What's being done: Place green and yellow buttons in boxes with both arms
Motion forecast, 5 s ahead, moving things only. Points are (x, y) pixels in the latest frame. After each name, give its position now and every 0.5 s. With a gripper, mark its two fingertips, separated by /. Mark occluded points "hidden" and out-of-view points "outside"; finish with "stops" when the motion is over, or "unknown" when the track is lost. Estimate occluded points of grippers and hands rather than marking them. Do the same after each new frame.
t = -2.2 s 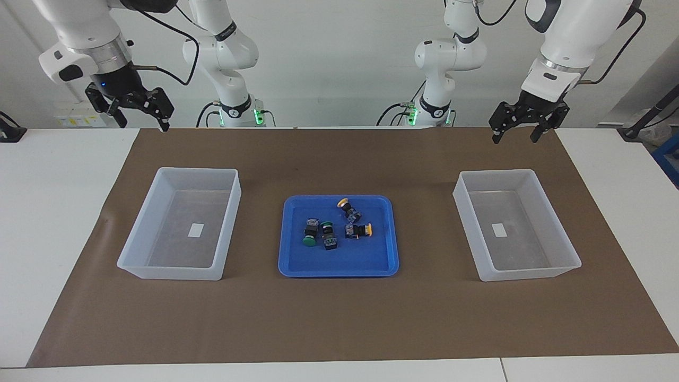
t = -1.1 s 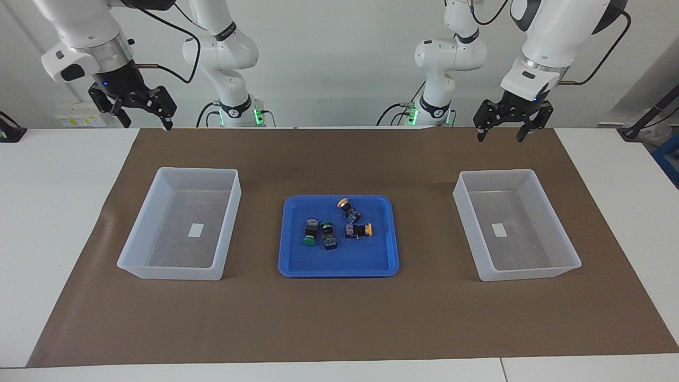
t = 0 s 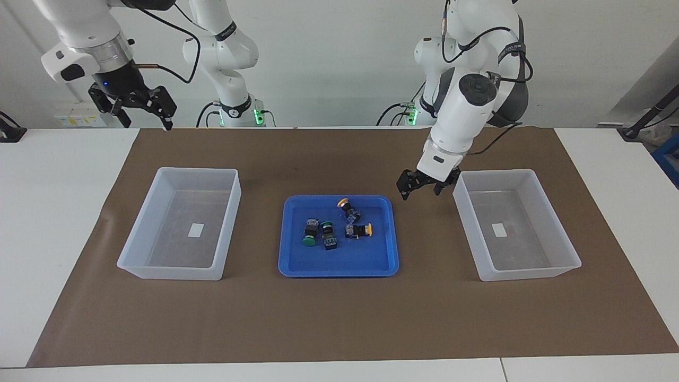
yellow push button: (348, 209) (348, 209) (348, 209) (348, 209) (351, 210) (359, 214) (434, 220) (504, 223) (513, 225) (499, 233) (502, 235)
robot's left gripper: (406, 199)/(435, 194) (372, 217)/(396, 207) (349, 222)/(372, 210) (345, 222)/(362, 213) (350, 222)/(358, 218) (367, 229)/(374, 224) (439, 236)/(448, 232) (511, 232)/(520, 230) (496, 238)/(505, 237) (493, 237)/(505, 235) (500, 226)/(522, 225)
robot's right gripper: (129, 125)/(168, 127) (129, 125)/(168, 127) (130, 125)/(169, 127) (130, 125)/(169, 127) (130, 125)/(169, 128) (132, 129)/(170, 131) (198, 165)/(233, 168) (256, 213)/(288, 217) (284, 232)/(314, 235) (288, 234)/(317, 237) (299, 236)/(327, 238)

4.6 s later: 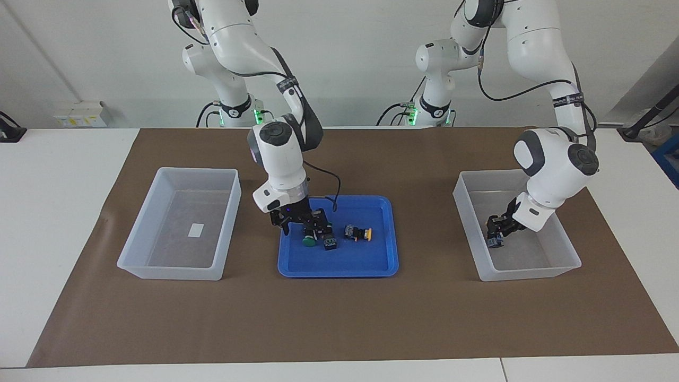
yellow push button: (359, 232) (359, 232) (359, 232) (359, 232) (359, 232) (359, 232) (359, 232) (359, 232) (359, 232) (363, 232) (377, 233)
green push button: (311, 232) (311, 232) (311, 232) (311, 232) (308, 231) (302, 228) (204, 219) (176, 218) (189, 221) stops
robot's left gripper: (493, 236)/(509, 234) (500, 221)/(523, 220) (479, 211)/(502, 210) (455, 212)/(477, 208) (448, 216)/(470, 210) (411, 224)/(424, 211) (368, 224)/(375, 207) (357, 236)/(362, 218) (353, 242)/(357, 225) (354, 239)/(356, 230) (363, 242)/(366, 232)
robot's right gripper: (289, 234)/(318, 237) (299, 236)/(327, 239) (296, 238)/(323, 241) (304, 241)/(316, 242) (302, 239)/(314, 241) (240, 225)/(254, 227) (165, 224)/(180, 224) (171, 224)/(185, 224) (179, 225)/(194, 224) (166, 226)/(198, 225) (176, 227)/(210, 227)

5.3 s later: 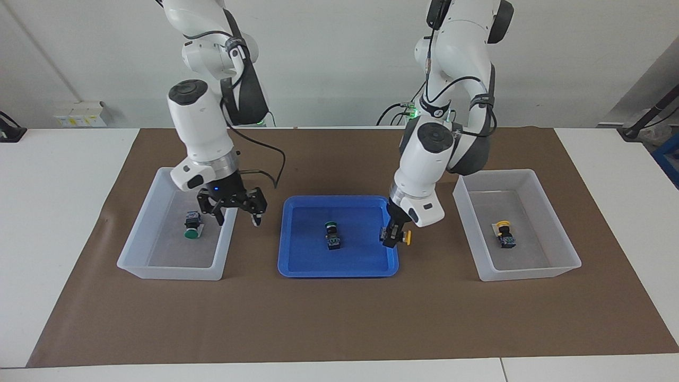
yellow push button: (397, 236) (448, 233) (513, 227) (541, 230) (536, 235) (525, 245) stops
green push button: (332, 236) (332, 236) (332, 236) (329, 236) (288, 233) (212, 226) (192, 221) (208, 221) (214, 223) stops
robot's left gripper: (386, 246)/(389, 234) (461, 236)/(468, 225) (529, 224)/(542, 219) (530, 230)/(544, 229) (528, 230)/(542, 230) (523, 227)/(549, 228) (532, 196)/(563, 198) (531, 148)/(566, 150) (502, 147)/(534, 147) (493, 145)/(522, 143) (489, 146)/(518, 143)
robot's right gripper: (214, 224)/(248, 224) (291, 232)/(322, 230) (316, 239)/(345, 236) (321, 242)/(336, 242) (292, 240)/(306, 241) (197, 232)/(213, 232) (186, 223)/(200, 222) (176, 223)/(208, 222) (146, 199)/(183, 200) (118, 142)/(157, 147) (114, 127)/(152, 133)

